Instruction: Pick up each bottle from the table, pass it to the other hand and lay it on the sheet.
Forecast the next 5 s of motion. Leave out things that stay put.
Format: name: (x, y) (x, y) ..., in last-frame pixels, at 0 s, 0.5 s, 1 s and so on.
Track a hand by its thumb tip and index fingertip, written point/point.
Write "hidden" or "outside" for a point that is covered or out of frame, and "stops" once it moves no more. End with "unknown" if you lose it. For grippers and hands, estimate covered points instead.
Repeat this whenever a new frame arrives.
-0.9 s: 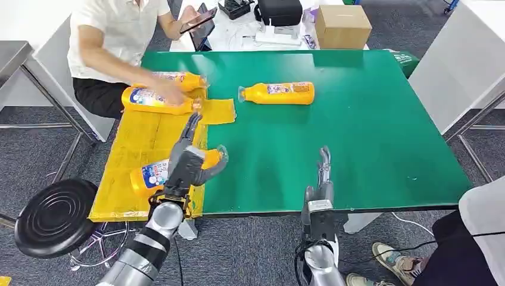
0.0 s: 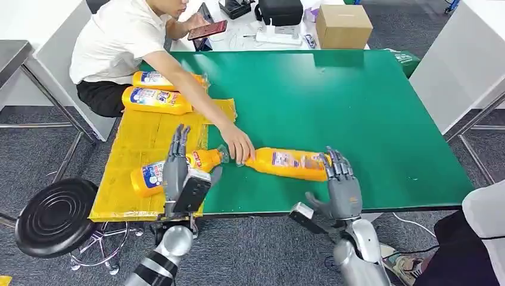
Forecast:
orange detergent bottle: (286, 164) (286, 163) (285, 162) (285, 161) (288, 155) (286, 154) (278, 151) (279, 145) (238, 151) (205, 158) (197, 163)
orange detergent bottle: (175, 170) (167, 142) (161, 119) stops
left robot hand: (220, 167)/(188, 126) (235, 180)/(209, 135) (248, 192)/(229, 143) (258, 201)/(242, 150) (263, 206)/(246, 154) (263, 202)/(244, 150) (254, 193)/(229, 144) (225, 186)/(205, 160) (202, 182)/(203, 164) (203, 183)/(200, 161) (207, 187)/(200, 153)
right robot hand: (307, 194)/(321, 154) (306, 185)/(320, 146) (306, 177)/(319, 142) (306, 175)/(318, 149) (304, 171)/(320, 150) (302, 173)/(314, 153) (294, 179)/(305, 155) (286, 186)/(303, 156) (254, 191)/(268, 155) (228, 200)/(238, 159) (223, 204)/(231, 163)
human hand on the left: (249, 145)/(253, 160) (217, 128)/(219, 145) (183, 123)/(182, 140) (146, 154)/(142, 168) stops
human hand on the right: (206, 21)/(210, 31) (202, 19)/(204, 30) (196, 19)/(198, 29) (189, 21)/(191, 30) stops

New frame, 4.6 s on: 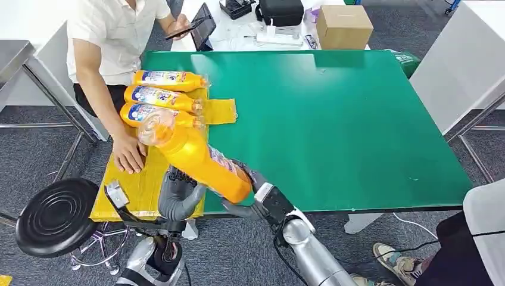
orange detergent bottle: (199, 160) (196, 164) (194, 168) (192, 168) (189, 168) (184, 166) (179, 163) (178, 163) (176, 163) (179, 165) (184, 168)
left robot hand: (204, 183)/(199, 160) (208, 188)/(200, 152) (211, 194)/(201, 143) (211, 190)/(201, 147) (210, 188)/(199, 151) (206, 187)/(192, 151) (197, 182)/(186, 149) (182, 177)/(183, 148) (168, 173)/(180, 147) (168, 173)/(186, 147) (179, 176)/(198, 146)
right robot hand: (223, 201)/(233, 160) (223, 205)/(230, 164) (222, 208)/(228, 167) (220, 208)/(225, 166) (216, 210)/(220, 165) (216, 213)/(215, 164) (232, 214)/(228, 166) (260, 214)/(260, 172) (287, 215)/(293, 177) (299, 216)/(307, 180) (299, 217)/(308, 182)
human hand on the left: (147, 155)/(143, 168) (146, 154)/(143, 168) (146, 154)/(143, 167) (145, 154)/(143, 167) (145, 154)/(142, 167) (145, 154)/(142, 167) (142, 154)/(138, 167) (134, 153)/(127, 165) (126, 152)/(116, 163) (127, 129)/(119, 140) (134, 91)/(130, 101)
human hand on the right: (187, 20)/(190, 31) (188, 21)/(191, 32) (189, 21)/(192, 32) (189, 22)/(192, 33) (190, 22)/(193, 33) (190, 23)/(193, 34) (187, 22)/(190, 34) (183, 19)/(187, 30) (180, 16)/(184, 27) (175, 12)/(175, 23) (169, 6)/(164, 18)

